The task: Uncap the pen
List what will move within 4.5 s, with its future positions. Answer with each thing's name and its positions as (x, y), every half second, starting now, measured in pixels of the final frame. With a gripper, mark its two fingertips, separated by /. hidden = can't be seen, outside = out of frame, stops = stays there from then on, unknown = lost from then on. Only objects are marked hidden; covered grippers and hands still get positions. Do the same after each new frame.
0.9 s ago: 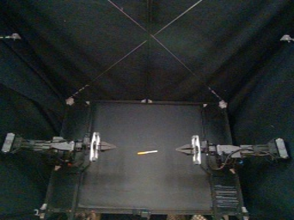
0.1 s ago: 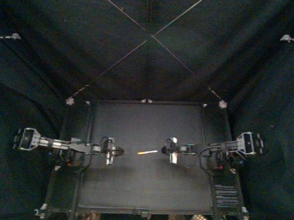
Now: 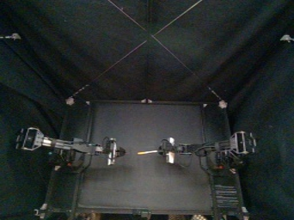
white pen body: (149, 152) (149, 152) (149, 152) (148, 151) (147, 152) (147, 152) (151, 152) (155, 151) stops
orange pen cap: (141, 153) (141, 153) (141, 152) (139, 150) (139, 152) (138, 152) (135, 152) (132, 152) (129, 151) (129, 151)
robot's left gripper: (128, 152)/(128, 159) (129, 149)/(128, 160) (132, 148)/(132, 159) (137, 148)/(137, 159) (140, 148)/(140, 158) (140, 150)/(140, 156) (135, 151)/(135, 156) (131, 151)/(131, 156) stops
robot's right gripper: (160, 158)/(160, 149) (158, 158)/(158, 149) (158, 156)/(158, 152) (156, 156)/(156, 152) (156, 157)/(156, 154) (156, 157)/(156, 154) (160, 158)/(160, 154) (165, 157)/(165, 153) stops

